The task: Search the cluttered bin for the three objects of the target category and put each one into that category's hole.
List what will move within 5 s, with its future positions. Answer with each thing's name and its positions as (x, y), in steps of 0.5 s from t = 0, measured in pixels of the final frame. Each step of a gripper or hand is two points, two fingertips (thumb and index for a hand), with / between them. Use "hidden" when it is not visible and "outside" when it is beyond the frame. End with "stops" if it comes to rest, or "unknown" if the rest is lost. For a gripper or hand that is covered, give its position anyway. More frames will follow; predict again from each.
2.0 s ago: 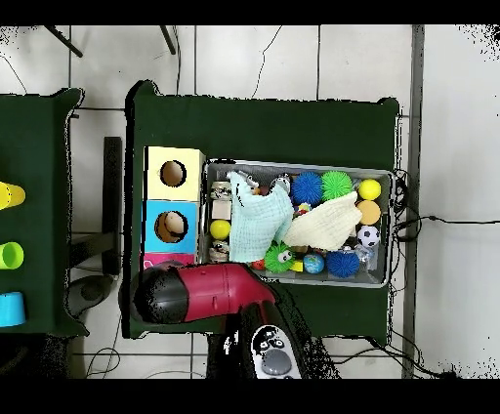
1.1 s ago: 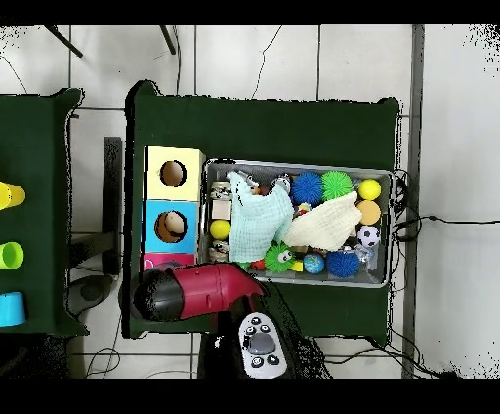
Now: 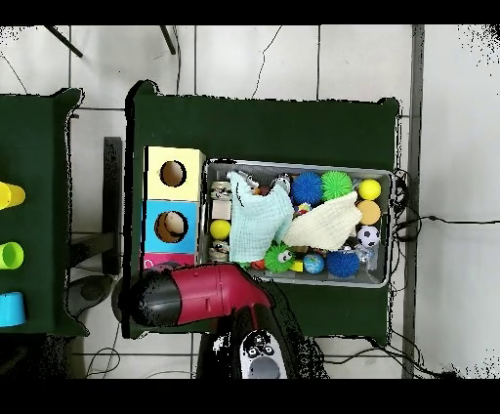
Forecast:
gripper: (181, 271)/(181, 271) (188, 273)/(188, 273) (191, 274)/(191, 274) (186, 276)/(186, 276) (184, 279)/(184, 279) (183, 291)/(183, 291) (175, 300)/(175, 300) (171, 300)/(171, 300) (171, 300)/(171, 300) (171, 300)/(171, 300) (175, 293)/(175, 293)

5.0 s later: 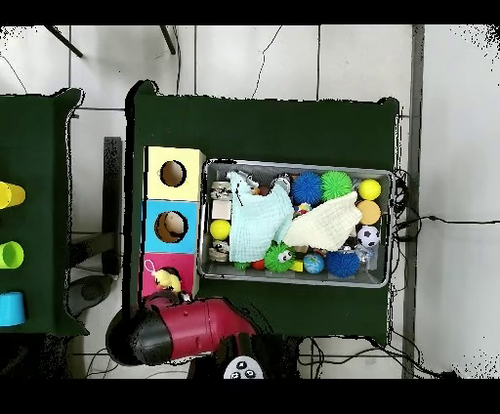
green plastic cup: (9, 255) (9, 255) (9, 255) (9, 255) (9, 255) (9, 255) (8, 256) (10, 312) (14, 318) (4, 286) hidden
blue plastic cup: (11, 309) (11, 309) (11, 309) (11, 309) (11, 309) (11, 309) (11, 309) (20, 296) (28, 290) (13, 281) (13, 266)
human hand: outside outside outside outside outside outside (9, 256)/(18, 272) (4, 309)/(7, 326) (9, 317)/(9, 336) outside outside
gripper: (176, 293)/(176, 293) (175, 295)/(175, 295) (175, 295)/(175, 295) (172, 285)/(172, 285) (172, 283)/(172, 283) (174, 282)/(174, 282) (173, 284)/(173, 284) (181, 271)/(181, 271) (195, 243)/(195, 243) (217, 216)/(217, 216) (225, 197)/(225, 197)

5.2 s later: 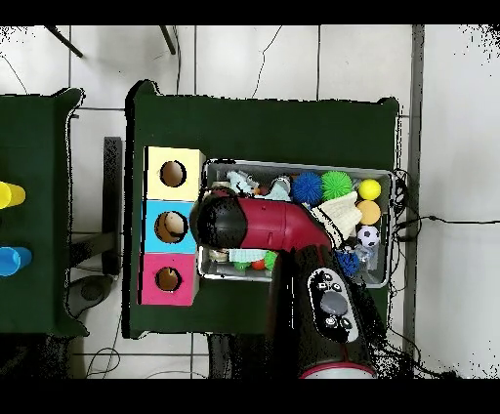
gripper: (228, 194)/(228, 194) (245, 195)/(245, 195) (260, 199)/(263, 199) (252, 196)/(267, 197) (247, 194)/(263, 195) (243, 193)/(258, 193) (243, 191)/(258, 192) (245, 189)/(260, 189) (250, 182)/(266, 183) (254, 170)/(270, 171) (255, 167)/(270, 168)

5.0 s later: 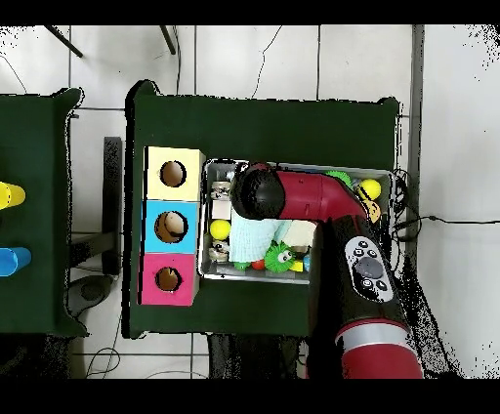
gripper: (255, 167)/(270, 168) (254, 167)/(270, 168) (253, 172)/(269, 173) (246, 182)/(261, 183) (230, 175)/(245, 175) (221, 178)/(235, 177) (236, 173)/(251, 173) (259, 169)/(274, 170) (256, 184)/(271, 185) (249, 203)/(265, 203) (246, 211)/(261, 211)

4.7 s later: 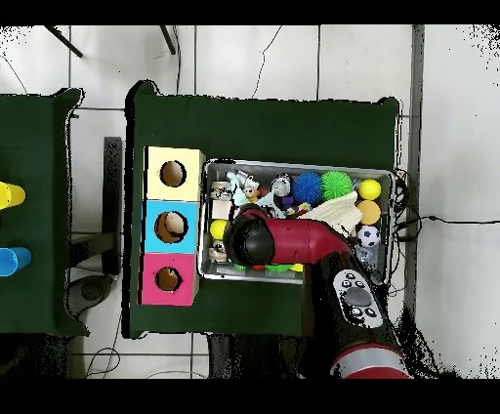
gripper: (248, 208)/(263, 208) (243, 211)/(259, 211) (241, 210)/(253, 210) (245, 209)/(245, 209) (243, 206)/(243, 206) (250, 207)/(250, 207) (248, 206)/(248, 206) (244, 207)/(244, 207) (237, 208)/(247, 207) (232, 212)/(249, 211) (232, 223)/(248, 222)

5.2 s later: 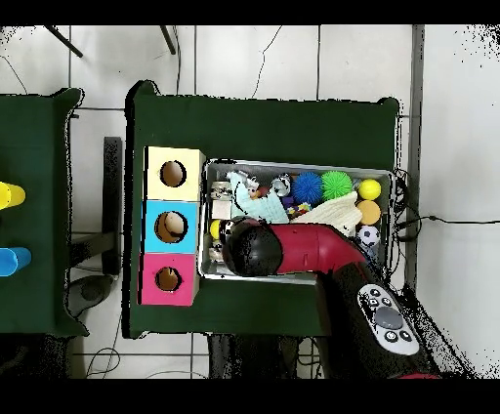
light blue cloth: (255, 224) (255, 224) (255, 224) (255, 224) (255, 224) (255, 224) (255, 224) (255, 224) (255, 220) (254, 212) (253, 211)
gripper: (236, 225)/(252, 224) (243, 226)/(259, 226) (237, 226)/(252, 226) (224, 221)/(238, 220) (232, 222)/(232, 222) (234, 220)/(235, 220) (235, 217)/(250, 216) (240, 216)/(254, 216) (238, 208)/(253, 208) (242, 201)/(250, 201) (245, 199)/(245, 199)

